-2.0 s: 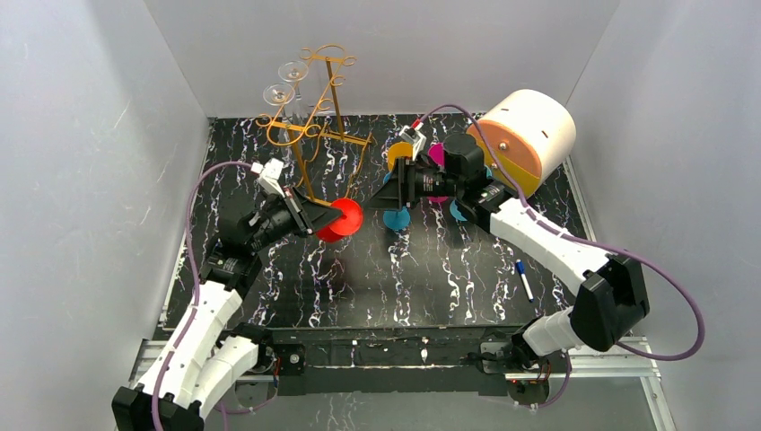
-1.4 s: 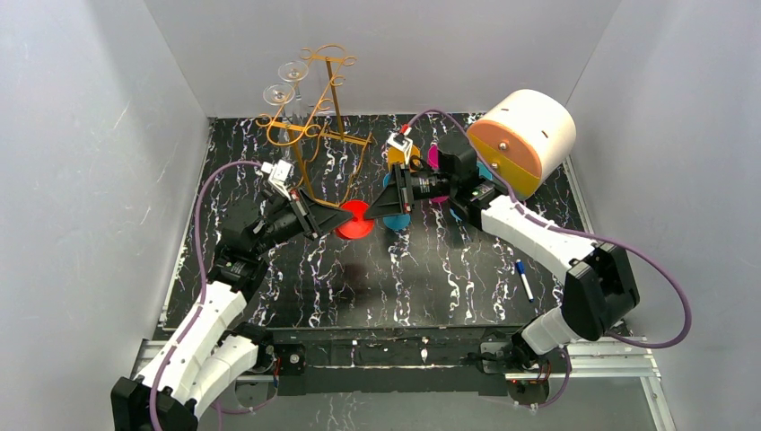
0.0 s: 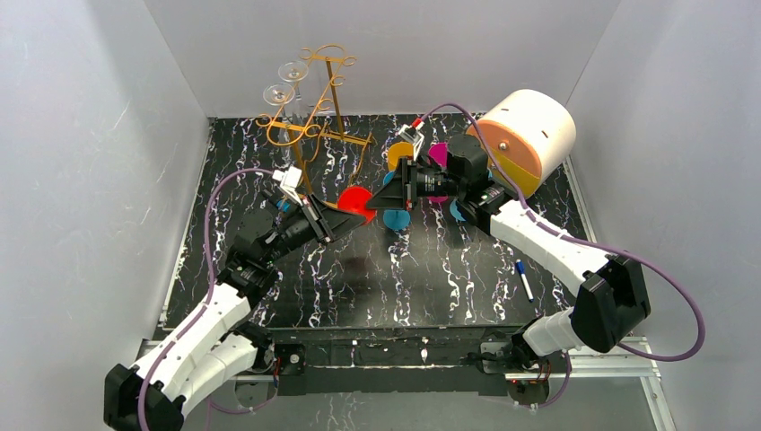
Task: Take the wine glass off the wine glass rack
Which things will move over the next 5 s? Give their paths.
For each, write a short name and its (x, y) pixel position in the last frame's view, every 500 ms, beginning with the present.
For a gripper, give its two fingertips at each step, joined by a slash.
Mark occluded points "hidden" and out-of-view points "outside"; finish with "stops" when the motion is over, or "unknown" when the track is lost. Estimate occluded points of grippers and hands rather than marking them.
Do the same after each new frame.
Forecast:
red wine glass: (356, 205) (355, 206) (353, 210) (357, 222) (363, 236) (372, 243) (373, 248) (374, 248) (377, 248) stops
robot's left gripper: (364, 216)/(365, 216) (364, 215)/(365, 215) (366, 223)/(366, 223) (362, 257)/(362, 258) (355, 286)/(354, 288) (359, 290)/(359, 291) (357, 293)/(357, 295) (356, 292)/(356, 294) (356, 292)/(356, 294) (357, 281)/(355, 294) (349, 256)/(353, 298)
robot's right gripper: (365, 204)/(365, 204) (366, 205)/(366, 205) (369, 203)/(374, 200) (398, 179)/(407, 178) (390, 198)/(394, 200) (388, 205)/(387, 205) (386, 202)/(388, 202) (384, 219)/(383, 220) stops

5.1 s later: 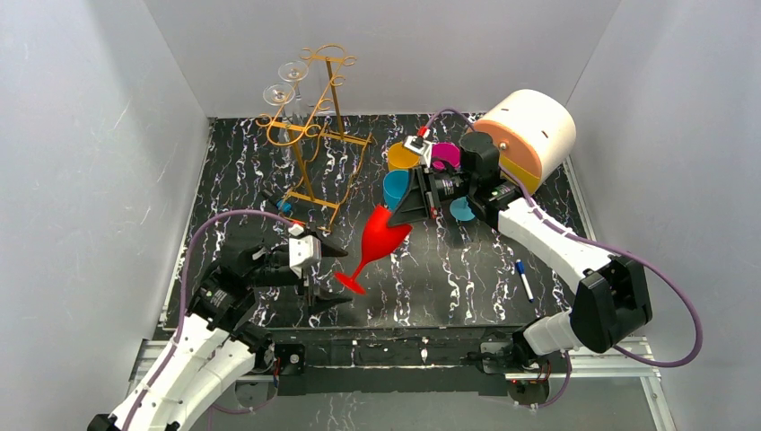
red wine glass: (378, 243) (407, 233) (437, 220) (439, 207) stops
robot's left gripper: (348, 255)/(353, 297) (316, 227)/(342, 255) (279, 216)/(316, 230) (245, 218)/(288, 220) (231, 231)/(273, 222) (219, 234)/(260, 220) (241, 235)/(280, 222) (234, 241)/(266, 221) (208, 159)/(232, 135) (235, 99)/(248, 81) (263, 88)/(270, 79)
robot's right gripper: (387, 222)/(387, 222) (396, 213)/(396, 213) (431, 208)/(431, 208) (430, 196)/(430, 196) (423, 198)/(424, 198) (418, 201)/(427, 198) (416, 190)/(434, 185) (416, 177)/(446, 172) (424, 167)/(455, 166) (421, 170)/(452, 169) (415, 169)/(447, 166)

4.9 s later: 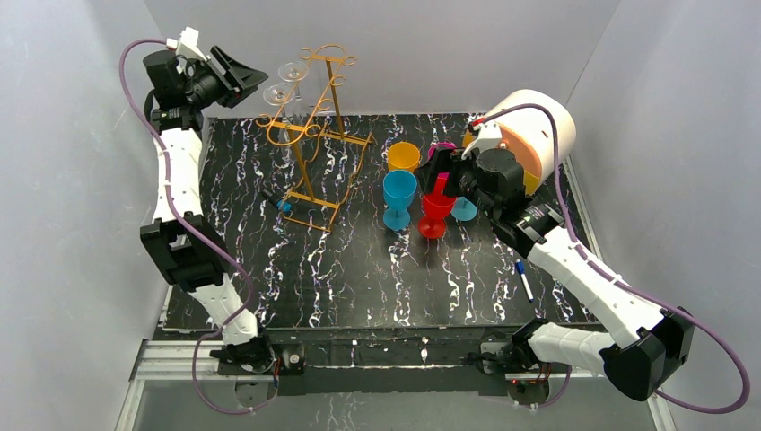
clear champagne flute: (285, 121) (291, 123) (297, 117) (298, 115) (295, 115) (290, 117) (286, 118) (270, 114) (256, 114) (215, 127) (239, 168)
robot's left gripper: (257, 85)/(265, 74) (269, 95)/(274, 91) (275, 89)/(276, 88) (275, 88)/(276, 87) (277, 90)/(278, 89) (278, 91)/(279, 90) (278, 88)/(279, 88) (270, 79)/(271, 78) (256, 80)/(256, 79) (236, 89)/(236, 88) (213, 139)/(214, 138)

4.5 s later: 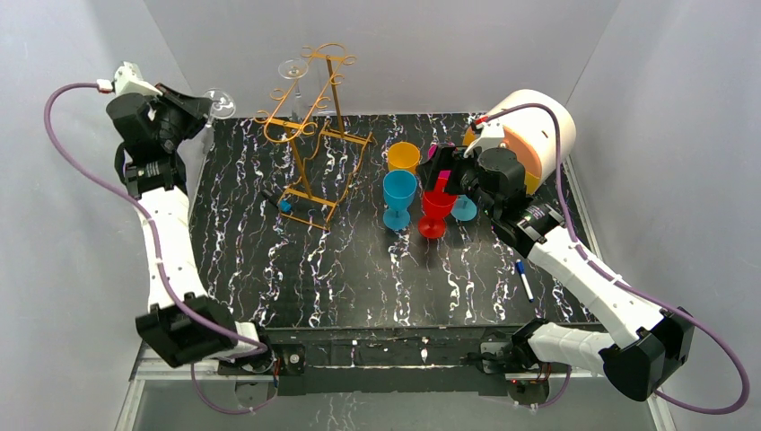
clear champagne flute: (215, 126) (239, 168) (262, 209) (302, 210) (338, 217) (354, 213) (358, 205) (358, 204) (357, 209) (351, 216) (356, 224)
robot's left gripper: (208, 100)/(209, 99) (230, 180)/(231, 179) (266, 195)/(267, 194) (307, 194)/(309, 194) (343, 203)/(344, 204) (355, 201)/(356, 201) (346, 221)/(356, 224) (359, 214)/(361, 215) (360, 220)/(361, 221) (351, 242)/(352, 244) (344, 265)/(345, 268)
robot's right gripper: (418, 166)/(450, 165) (409, 172)/(439, 169) (389, 187)/(412, 182) (377, 198)/(390, 194) (363, 205)/(368, 203) (360, 207)/(360, 207) (361, 201)/(361, 201) (361, 204)/(361, 204) (363, 199)/(366, 196) (378, 179)/(388, 176) (409, 174)/(417, 177)

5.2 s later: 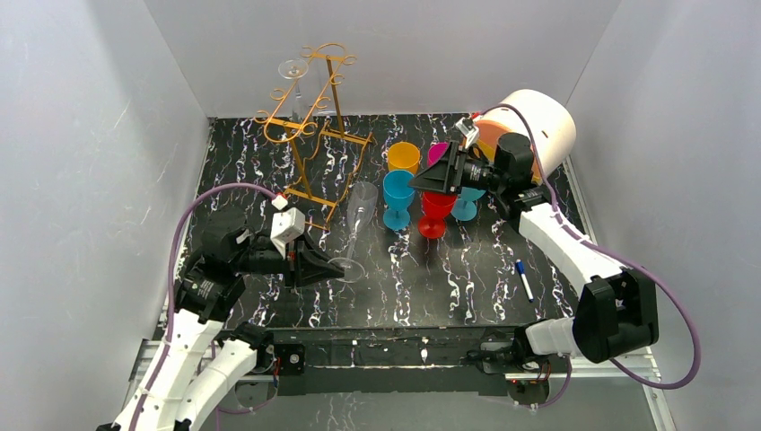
clear champagne flute: (358, 229) (369, 237) (377, 237) (382, 236) (386, 235) (390, 235) (392, 235) (389, 236) (386, 236) (390, 223) (435, 229)
robot's left gripper: (345, 270)/(345, 273) (349, 277)/(348, 280) (351, 277)/(350, 280) (353, 275)/(352, 278) (352, 272)/(351, 275) (350, 270)/(350, 274) (348, 270)/(348, 274) (334, 246)/(343, 276) (329, 244)/(338, 281) (327, 229)/(340, 267) (320, 218)/(342, 250)
robot's right gripper: (408, 182)/(413, 185) (402, 186)/(403, 189) (393, 200)/(393, 202) (401, 201)/(398, 201) (404, 201)/(402, 201) (406, 203)/(404, 202) (411, 210)/(411, 210) (409, 213)/(409, 213) (402, 211)/(402, 211) (410, 203)/(410, 203) (448, 217)/(448, 217)

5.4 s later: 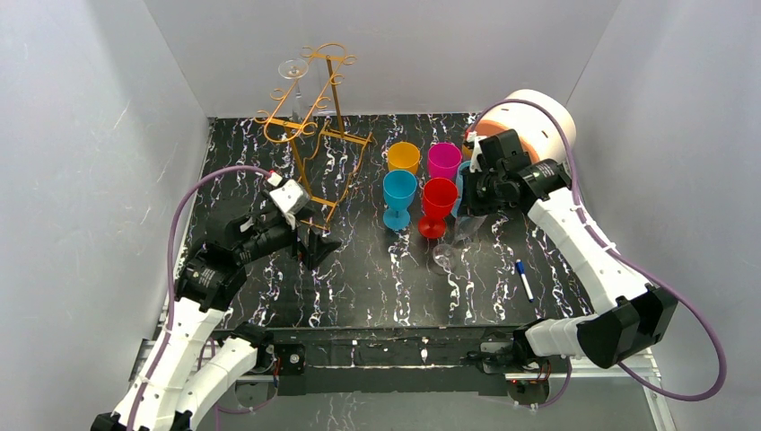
clear champagne flute: (463, 232) (471, 218) (468, 214) stops
robot's left gripper: (317, 212)/(341, 242) (305, 207)/(334, 232) (280, 196)/(317, 214) (223, 196)/(269, 192) (199, 212)/(243, 195) (174, 209)/(209, 186) (193, 131)/(222, 110) (242, 79)/(261, 59) (267, 70)/(279, 55) (291, 65)/(296, 58) (290, 65)/(293, 63)
robot's right gripper: (460, 213)/(460, 213) (468, 204)/(468, 204) (456, 201)/(468, 200) (451, 187)/(473, 187) (427, 177)/(446, 173) stops

